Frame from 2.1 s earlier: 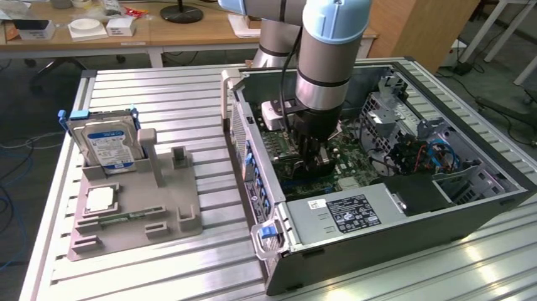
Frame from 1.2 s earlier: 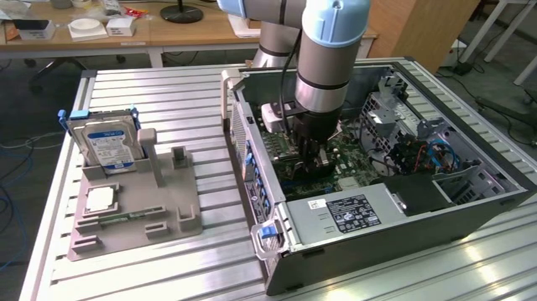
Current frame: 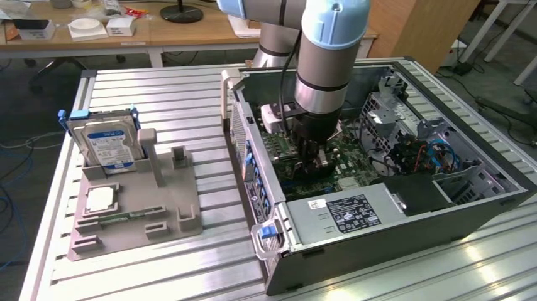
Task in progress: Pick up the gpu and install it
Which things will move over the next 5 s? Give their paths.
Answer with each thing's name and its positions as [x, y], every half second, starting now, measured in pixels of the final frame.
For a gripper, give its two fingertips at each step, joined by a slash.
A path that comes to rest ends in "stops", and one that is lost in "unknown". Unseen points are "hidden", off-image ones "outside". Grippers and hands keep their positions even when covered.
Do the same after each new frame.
gripper: [303, 170]/[306, 177] [302, 167]/[307, 179] [303, 165]/[308, 177] [304, 162]/[310, 174] [305, 159]/[311, 171] [306, 156]/[312, 167] [307, 152]/[313, 164] [308, 149]/[314, 161] [309, 150]/[313, 159] [311, 154]/[312, 156] [311, 155]/[311, 155]

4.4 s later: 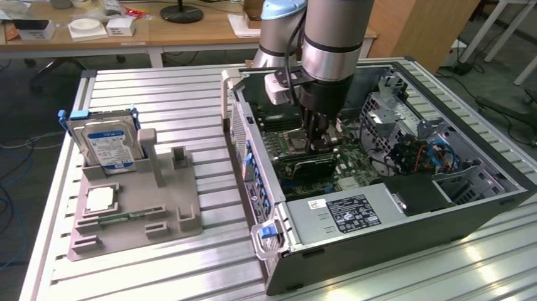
gripper: [311, 154]/[312, 156] [311, 155]/[311, 155] [311, 155]/[311, 155] [311, 155]/[311, 155] [309, 155]/[309, 155] [302, 157]/[302, 157] [294, 157]/[294, 158] [286, 157]/[286, 157] [279, 155]/[279, 155] [275, 154]/[275, 154] [272, 151]/[272, 151]

